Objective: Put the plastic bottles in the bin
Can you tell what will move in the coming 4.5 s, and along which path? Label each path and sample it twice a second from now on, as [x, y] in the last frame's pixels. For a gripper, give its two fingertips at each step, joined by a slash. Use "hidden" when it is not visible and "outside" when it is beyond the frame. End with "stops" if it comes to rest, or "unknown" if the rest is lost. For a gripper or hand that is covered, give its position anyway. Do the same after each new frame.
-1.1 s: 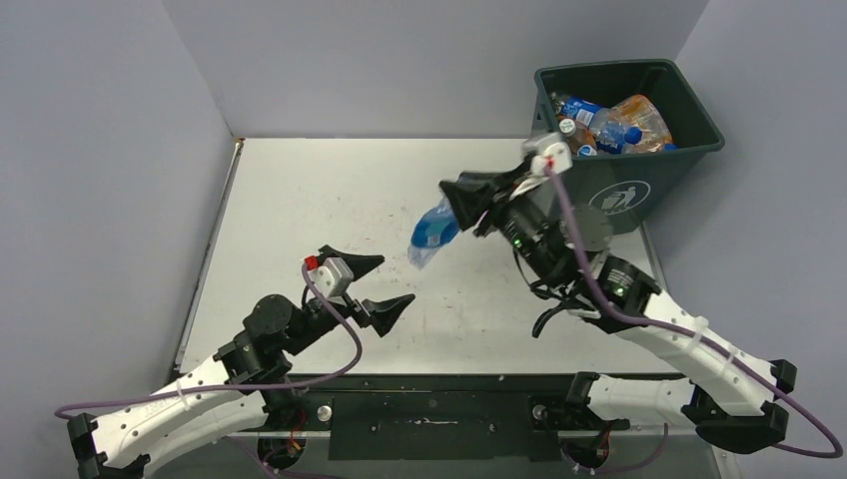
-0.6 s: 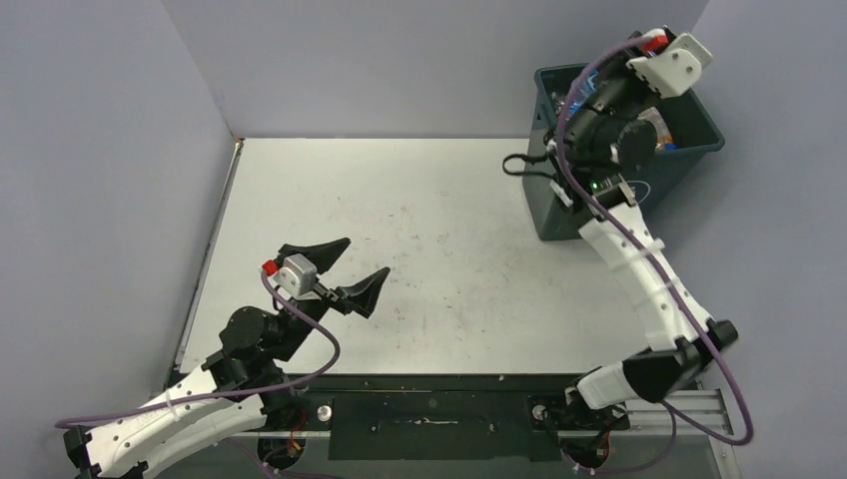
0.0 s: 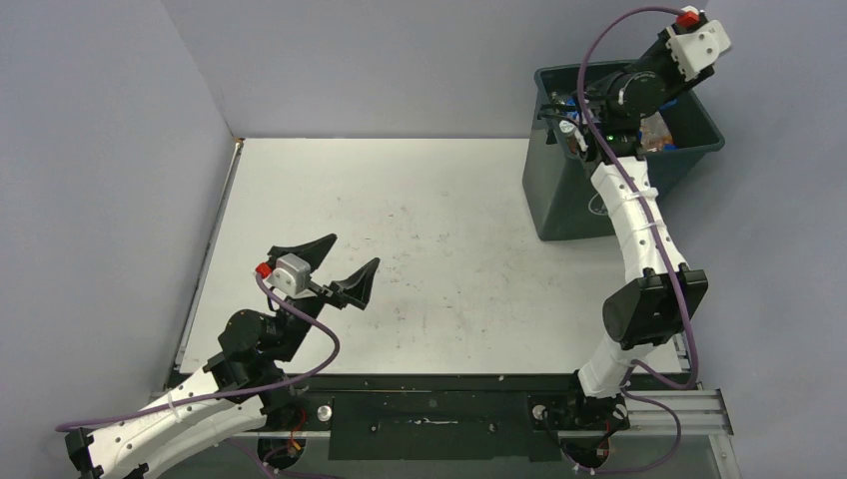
clear plastic bottle with blue label: [660, 97] [662, 129] [664, 128] [653, 127] [643, 126] stops
robot's left gripper: [336, 234]/[378, 256] [340, 235]/[382, 257] [343, 235]/[385, 257] [338, 235]/[381, 256] [312, 235]/[359, 237] [269, 257]/[310, 248] [270, 255]/[307, 246] [268, 252]/[306, 243] [269, 249]/[306, 239] [275, 246]/[313, 240]
robot's right gripper: [704, 43]/[713, 60] [705, 29]/[735, 73] [593, 2]/[640, 38] [471, 78]/[522, 81] [480, 194]/[520, 204] [497, 251]/[537, 255] [502, 240]/[540, 246] [538, 234]/[575, 243] [556, 248]/[593, 257] [557, 242]/[594, 251]

